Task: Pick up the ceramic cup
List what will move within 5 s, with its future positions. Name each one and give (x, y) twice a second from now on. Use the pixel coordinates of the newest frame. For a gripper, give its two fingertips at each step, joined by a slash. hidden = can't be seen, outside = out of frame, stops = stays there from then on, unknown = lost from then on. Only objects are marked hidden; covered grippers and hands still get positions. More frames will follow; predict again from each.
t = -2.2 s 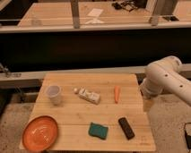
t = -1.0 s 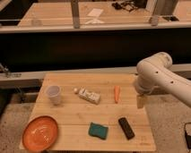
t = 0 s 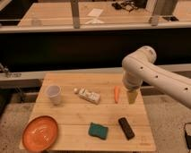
robot's right gripper: (132, 103)/(125, 82) (127, 101)/(119, 81) (119, 99)/(110, 80) (111, 98)/(101, 79) (105, 96)/(94, 79) (100, 95)/(88, 78) (96, 94)/(83, 78) (89, 94)/(76, 79) (84, 94)/(69, 81) (78, 96)/(63, 84) (76, 97)/(60, 86)

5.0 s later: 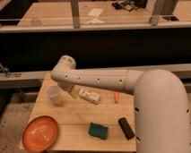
translucent white cup: (54, 95) (54, 95) (54, 95) (54, 95) (54, 95) (53, 96) (52, 96) (51, 96) (50, 96) (49, 96) (48, 96)
robot's right gripper: (76, 97)/(60, 86) (73, 98)/(56, 87) (70, 98)/(53, 89) (67, 99)/(50, 90) (65, 99)/(48, 92) (65, 100)/(47, 92) (64, 100)/(46, 93) (63, 100)/(46, 93) (62, 100)/(45, 93) (61, 100)/(45, 94) (60, 100)/(45, 94)

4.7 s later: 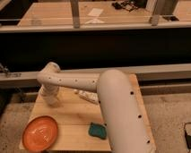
translucent white cup: (49, 96) (48, 96) (47, 95) (45, 96) (43, 96) (41, 96) (40, 95) stops
robot's right gripper: (61, 100)/(45, 94) (60, 100)/(45, 94) (57, 99)/(46, 95) (53, 98)/(47, 96) (52, 97)/(47, 96) (51, 97)/(46, 95) (50, 96)/(45, 95) stops

